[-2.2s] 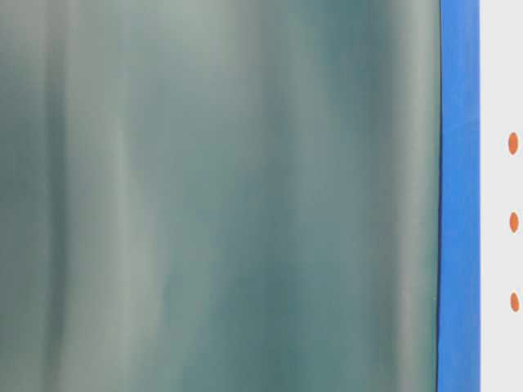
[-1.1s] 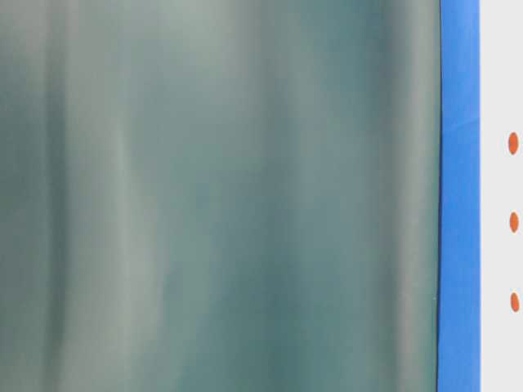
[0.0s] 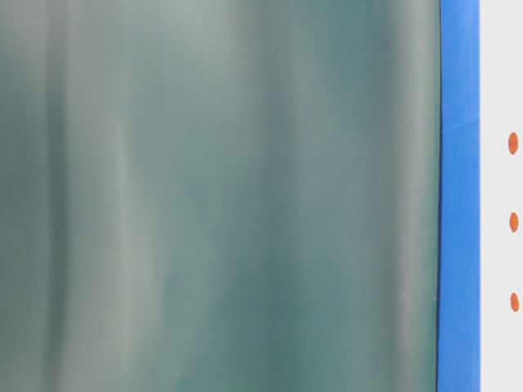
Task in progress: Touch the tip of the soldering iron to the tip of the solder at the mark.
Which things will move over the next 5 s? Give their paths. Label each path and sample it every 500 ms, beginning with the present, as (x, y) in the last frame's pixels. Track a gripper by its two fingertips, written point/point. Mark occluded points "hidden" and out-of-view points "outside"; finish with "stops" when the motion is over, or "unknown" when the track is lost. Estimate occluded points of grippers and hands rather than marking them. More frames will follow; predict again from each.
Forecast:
red-handled soldering iron: hidden hidden hidden hidden (503, 60) (471, 74) (452, 78) (448, 82) (445, 86) (451, 109) (458, 131)
yellow solder wire: hidden hidden hidden hidden hidden (458, 359) (438, 343) (468, 365) (498, 385) stops
left gripper: outside outside outside outside (495, 389)/(495, 390) (465, 361)/(468, 368) (447, 341)/(451, 349) (470, 366)/(473, 370) (493, 390)/(494, 390) stops
right gripper: outside outside outside outside (520, 21)/(514, 26) (489, 37)/(482, 42) (469, 44)/(462, 49) (466, 49)/(460, 54) (463, 53)/(457, 58) (469, 78)/(462, 82) (474, 102)/(468, 107)

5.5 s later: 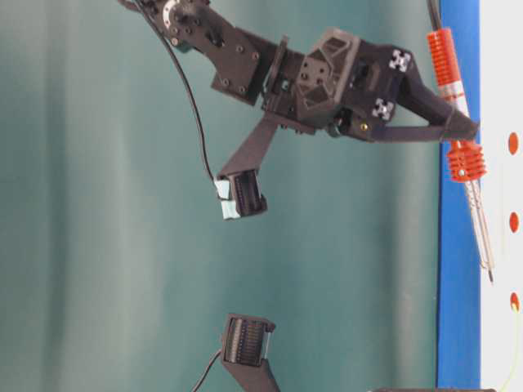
red-handled soldering iron: (464, 154) (476, 160) (481, 165) (480, 168) stops
yellow solder wire: (503, 386) (504, 387) (506, 387) (510, 387) (511, 387) (509, 387) (507, 386) (507, 386) (507, 386) (491, 386) (456, 387)
right gripper: (479, 126)/(473, 131) (490, 131)/(485, 136) (495, 135)/(489, 140) stops

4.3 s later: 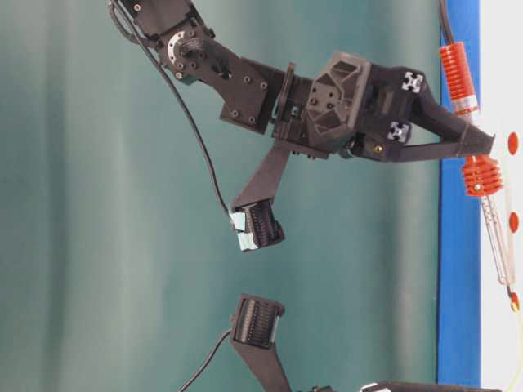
red-handled soldering iron: (480, 169) (480, 169) (480, 169) (440, 117) (436, 85) (435, 86) (438, 83) (444, 81) (466, 81) (477, 87) (478, 87)
yellow solder wire: (507, 386) (465, 386) (441, 389) (443, 389) (439, 377) (425, 345) (451, 332) (460, 333) (462, 335) stops
left gripper: (502, 390)/(503, 390) outside outside outside outside (443, 322)/(445, 329) (487, 305)/(490, 313) (500, 305)/(504, 313) (503, 307)/(506, 315) stops
right gripper: (494, 139)/(489, 144) (494, 139)/(489, 144) (494, 139)/(489, 144) (452, 86)/(447, 91) (449, 53)/(443, 58) (448, 54)/(442, 59) (450, 49)/(445, 54) (456, 48)/(451, 53) (478, 48)/(472, 53) (489, 53)/(484, 58) (492, 53)/(486, 58)

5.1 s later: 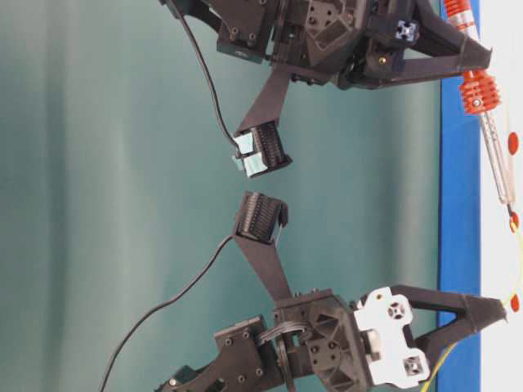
red-handled soldering iron: (478, 87) (478, 87) (478, 87) (478, 87) (478, 87) (471, 87) (451, 76) (424, 12) (430, 6) (437, 2) (451, 2)
yellow solder wire: (462, 336) (462, 336) (462, 337) (462, 337) (436, 346) (414, 358) (400, 372) (400, 372) (409, 329) (418, 292) (423, 289)
left gripper: (503, 308)/(507, 316) (504, 309)/(507, 317) (504, 310)/(507, 318) (504, 310)/(507, 318) (461, 330)/(464, 338) (425, 353)/(428, 361) (404, 376)/(406, 384) (404, 374)/(405, 382) (446, 295)/(448, 303) (483, 228)/(486, 236) (490, 225)/(494, 234)
right gripper: (492, 52)/(486, 57) (492, 52)/(486, 57) (492, 52)/(486, 57) (492, 52)/(486, 57) (492, 52)/(486, 57) (484, 53)/(479, 58) (469, 55)/(463, 60) outside outside outside outside

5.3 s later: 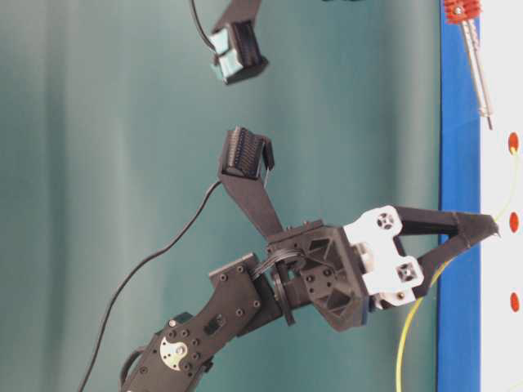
red-handled soldering iron: (460, 2) (473, 5) (478, 7) (478, 7) (478, 7) (478, 8) (477, 9) (476, 11) (439, 9) (394, 5) (381, 3)
yellow solder wire: (427, 287) (427, 287) (427, 287) (427, 287) (427, 285) (415, 290) (395, 297) (375, 305) (379, 331) (388, 362) (421, 384)
left gripper: (495, 224)/(498, 232) (495, 224)/(498, 232) (495, 223)/(498, 231) (495, 222)/(498, 231) (495, 222)/(498, 230) (473, 234)/(477, 242) (438, 256)/(441, 264) (402, 277)/(406, 285) (391, 318)/(395, 324) (387, 364)/(390, 366) outside

